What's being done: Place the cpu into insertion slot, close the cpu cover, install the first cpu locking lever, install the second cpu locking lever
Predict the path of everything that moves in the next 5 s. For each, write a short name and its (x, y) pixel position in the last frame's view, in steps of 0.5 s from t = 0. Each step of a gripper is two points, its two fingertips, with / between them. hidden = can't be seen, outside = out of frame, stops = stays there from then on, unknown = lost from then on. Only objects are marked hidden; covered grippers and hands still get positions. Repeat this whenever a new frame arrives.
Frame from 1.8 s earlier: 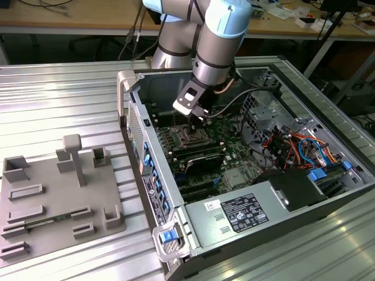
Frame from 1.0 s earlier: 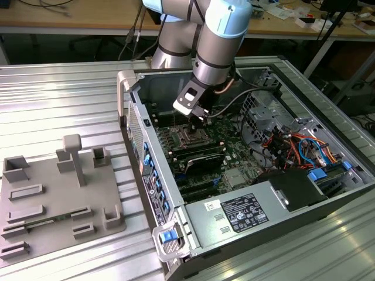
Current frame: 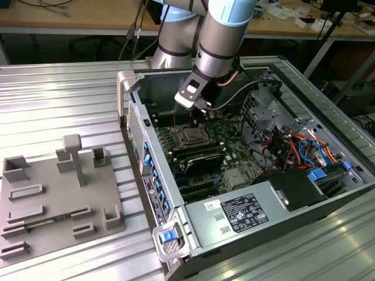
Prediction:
gripper: (194, 125)/(193, 125) (194, 123)/(194, 123) (195, 120)/(195, 120) (196, 117)/(196, 117) (197, 115)/(197, 115) (197, 115)/(197, 115) (197, 115)/(197, 115) (198, 113)/(197, 113) stops

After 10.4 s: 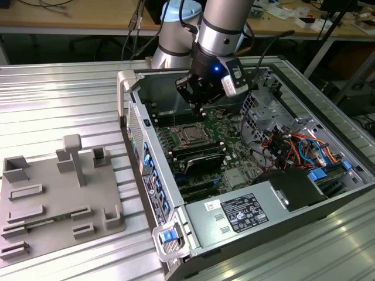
gripper: (195, 112)/(195, 112) (195, 113)/(194, 113) (194, 113)/(194, 113) (194, 113)/(194, 113) (194, 113)/(194, 113) (194, 113)/(194, 113) (194, 113)/(194, 113) (193, 113)/(193, 113) (191, 114)/(191, 114) (188, 114)/(188, 114) (184, 115)/(184, 115)

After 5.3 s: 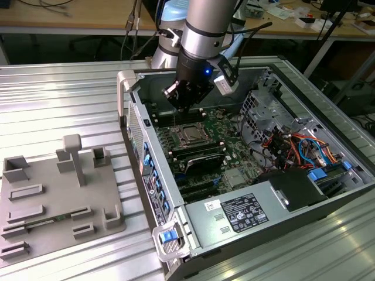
gripper: (183, 116)/(183, 116) (182, 116)/(182, 116) (179, 117)/(179, 117) (177, 118)/(176, 118) (175, 117)/(175, 117) (173, 114)/(173, 115) (173, 114)/(173, 114) (175, 113)/(175, 113) (177, 113)/(177, 113) (176, 114)/(176, 114) (172, 115)/(172, 115)

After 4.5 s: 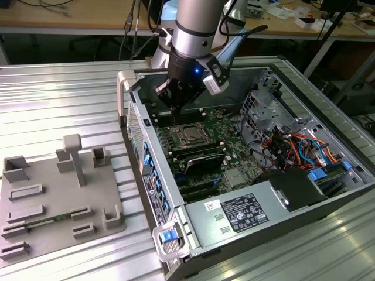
metal cpu locking lever: (174, 117) (174, 117) (174, 117) (175, 117) (178, 117) (183, 119) stops
gripper: (176, 114)/(176, 114) (172, 115)/(172, 115) (170, 112)/(170, 112) (173, 112)/(173, 112) (178, 112)/(178, 112) (183, 111)/(183, 111) (185, 112)/(185, 112) stops

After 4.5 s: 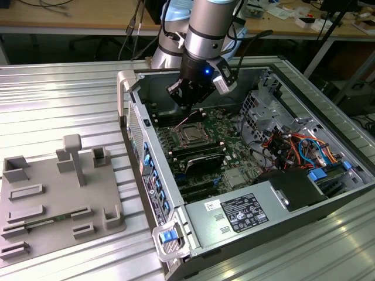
gripper: (186, 113)/(186, 113) (186, 113)/(186, 113) (185, 113)/(185, 114) (185, 114)/(185, 114) (185, 114)/(185, 114) (186, 115)/(186, 115) (187, 117)/(187, 117) (188, 118)/(188, 118) (189, 119)/(189, 119) stops

